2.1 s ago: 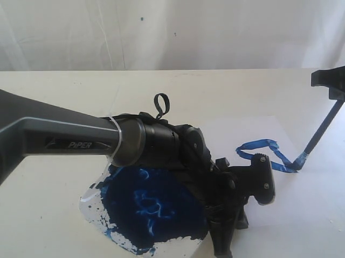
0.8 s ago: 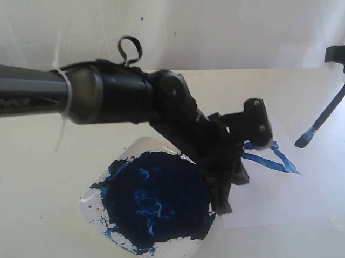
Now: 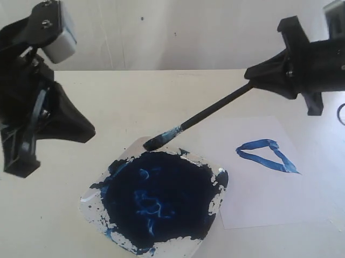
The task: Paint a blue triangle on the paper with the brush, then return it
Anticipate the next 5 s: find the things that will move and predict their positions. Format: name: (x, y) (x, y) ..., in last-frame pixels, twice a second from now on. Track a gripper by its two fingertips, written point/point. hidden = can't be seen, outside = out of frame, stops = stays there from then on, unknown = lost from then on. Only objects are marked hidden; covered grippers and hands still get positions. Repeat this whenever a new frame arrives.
black paintbrush: (209, 111) (192, 158) (191, 162) (187, 163) (184, 163) (185, 162) stops
robot's left gripper: (91, 132)/(92, 134) (73, 177)/(73, 180) (77, 176)/(78, 178) (77, 176)/(78, 178) (77, 176)/(78, 178) (77, 176)/(78, 178) (77, 176)/(78, 178) (78, 175)/(78, 178) stops
robot's right gripper: (245, 74)/(248, 79) (222, 126)/(224, 131) (219, 138)/(221, 143) (205, 139)/(207, 144) (207, 142)/(209, 146) (206, 137)/(213, 151) (202, 138)/(210, 155) (240, 131)/(240, 131) (310, 107)/(310, 107) (321, 97)/(321, 97) (324, 94)/(324, 94)

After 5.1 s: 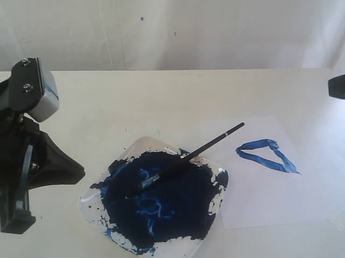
robot's left gripper: (79, 173)/(80, 176) (79, 173)/(80, 175) (79, 172)/(80, 175) (79, 172)/(80, 175) (79, 172)/(80, 175) (79, 172)/(80, 175) (79, 172)/(80, 175) (79, 172)/(80, 175) (79, 172)/(80, 175) outside outside
robot's right gripper: (331, 87)/(331, 87) outside outside outside outside outside outside outside stops

